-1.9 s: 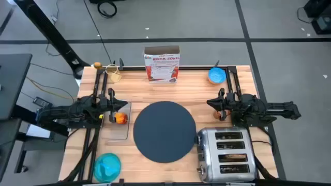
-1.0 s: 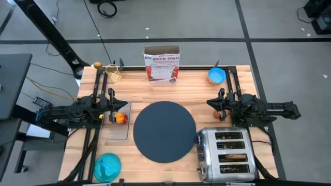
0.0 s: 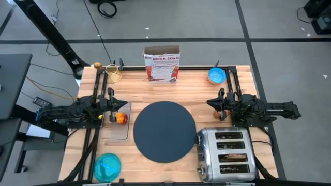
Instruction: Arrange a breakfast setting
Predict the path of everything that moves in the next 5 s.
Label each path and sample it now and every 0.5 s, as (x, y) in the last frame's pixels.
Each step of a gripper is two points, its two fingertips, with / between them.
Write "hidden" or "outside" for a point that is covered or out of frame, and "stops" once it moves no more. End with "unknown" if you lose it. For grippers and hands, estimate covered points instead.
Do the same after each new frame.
robot's left gripper: (128, 102)/(128, 102) (127, 101)/(127, 102) (125, 99)/(125, 99) (124, 94)/(124, 94) (131, 86)/(131, 86) (127, 75)/(127, 75) (129, 81)/(129, 81) (134, 112)/(134, 112) (118, 115)/(118, 118) (124, 117)/(123, 123) (127, 118)/(126, 124)
robot's right gripper: (206, 102)/(206, 101) (206, 102)/(206, 100) (206, 102)/(206, 100) (207, 100)/(207, 99) (219, 85)/(219, 84) (225, 71)/(225, 71) (209, 66)/(209, 66) (190, 76)/(190, 76) (179, 96)/(181, 91) (180, 105)/(182, 99) (181, 105)/(182, 100)

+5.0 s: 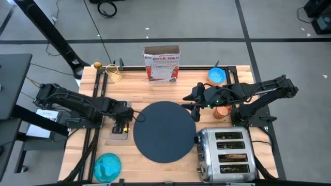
red-yellow apple: hidden hidden (116, 118) (116, 118) (115, 119) (113, 118) (121, 115) (145, 110) (149, 111) stops
robot's left gripper: (127, 118)/(126, 124) (129, 117)/(128, 123) (127, 117)/(126, 123) (127, 113)/(127, 117) (126, 115)/(126, 117) (122, 115)/(122, 115) (125, 108)/(125, 109) (156, 101)/(156, 101) (155, 103)/(155, 103) (154, 103)/(155, 104) (153, 104)/(155, 107)
robot's right gripper: (181, 105)/(182, 100) (180, 105)/(182, 99) (181, 106)/(182, 100) (181, 108)/(182, 102) (181, 109)/(182, 103) (185, 102)/(186, 97) (192, 98)/(193, 91) (195, 103)/(196, 97) (195, 110)/(196, 105) (193, 111)/(195, 105) (192, 109)/(194, 104)

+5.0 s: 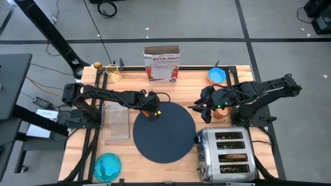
small blue bowl: (217, 76) (217, 76) hidden hidden (217, 76) (216, 78) hidden hidden hidden (165, 126) (164, 126)
robot's left gripper: (153, 104)/(155, 107) (155, 103)/(156, 107) (154, 108)/(154, 112) (155, 114)/(155, 118) (156, 114)/(156, 118) (156, 114)/(156, 118) (153, 112)/(153, 116) (138, 103)/(137, 108) (127, 104)/(126, 109) stops
robot's right gripper: (192, 109)/(194, 104) (196, 93)/(200, 89) (207, 86)/(211, 82) (211, 86)/(217, 81) (209, 83)/(215, 79) (208, 89)/(212, 87) (211, 87)/(212, 86) (201, 89)/(202, 88) (178, 123)/(178, 122) (169, 137)/(169, 136) (168, 137)/(167, 134)

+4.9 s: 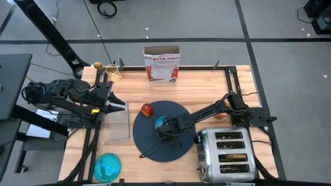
red and white cardboard box: (162, 64) (162, 64) (162, 64) (162, 64) (162, 64) (162, 64) (162, 64) (160, 64) (157, 63) (155, 54) (153, 45)
robot's left gripper: (126, 104)/(125, 109) (126, 104)/(125, 109) (126, 104)/(125, 109) (128, 100)/(127, 104) (140, 71)/(142, 77) (152, 49)/(154, 56) (157, 56)/(159, 62) (156, 61)/(156, 61) (149, 56)/(149, 56) (141, 44)/(141, 44) (136, 39)/(136, 39)
robot's right gripper: (168, 137)/(168, 135) (167, 137)/(166, 133) (165, 134)/(165, 129) (182, 117)/(182, 114) (186, 98)/(189, 90) (185, 96)/(189, 85) (187, 91)/(190, 80) (185, 77)/(187, 67) (184, 73)/(185, 63) (188, 71)/(188, 60) (184, 75)/(184, 66)

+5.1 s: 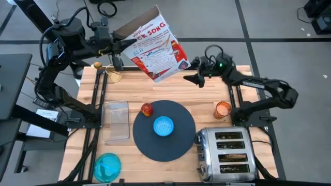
red and white cardboard box: (153, 44) (153, 44) (155, 41) (157, 41) (168, 51) (178, 68) (185, 79) (188, 83) (191, 85) (198, 87) (204, 89)
robot's left gripper: (136, 39)/(136, 39) (136, 38)/(136, 38) (135, 34)/(135, 34) (136, 33)/(137, 36) (113, 29)/(115, 39) (131, 57)/(132, 63) (141, 61)/(142, 67) (149, 74)/(150, 80) (150, 80)/(151, 85) (150, 76)/(151, 82) (150, 71)/(152, 77)
robot's right gripper: (183, 76)/(181, 67) (176, 71)/(173, 60) (176, 64)/(173, 53) (177, 63)/(174, 55) (189, 66)/(186, 59) (202, 75)/(197, 68) (207, 78)/(202, 72) (210, 82)/(204, 76) (214, 84)/(209, 78) (222, 88)/(216, 81) (226, 97)/(222, 89)

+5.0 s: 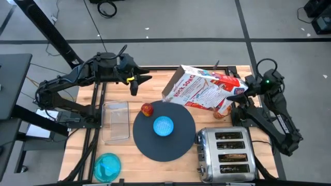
red and white cardboard box: (204, 89) (205, 97) (202, 95) (199, 98) (200, 102) (199, 105) (197, 108) (195, 110) (193, 112) (191, 113) (189, 114)
robot's left gripper: (150, 71)/(152, 77) (153, 80)/(155, 85) (156, 91)/(157, 96) (155, 99)/(156, 104) (158, 100)/(160, 105) (159, 98)/(160, 103) (158, 100)/(159, 105) (158, 100)/(159, 105) (157, 102)/(159, 106) stops
robot's right gripper: (226, 97)/(222, 89) (225, 103)/(223, 95) (221, 100)/(219, 91) (219, 101)/(216, 92) (219, 104)/(215, 95) (217, 104)/(214, 95) (216, 105)/(212, 96) (214, 107)/(210, 98) (212, 106)/(208, 98) (212, 106)/(207, 98) (209, 107)/(204, 99)

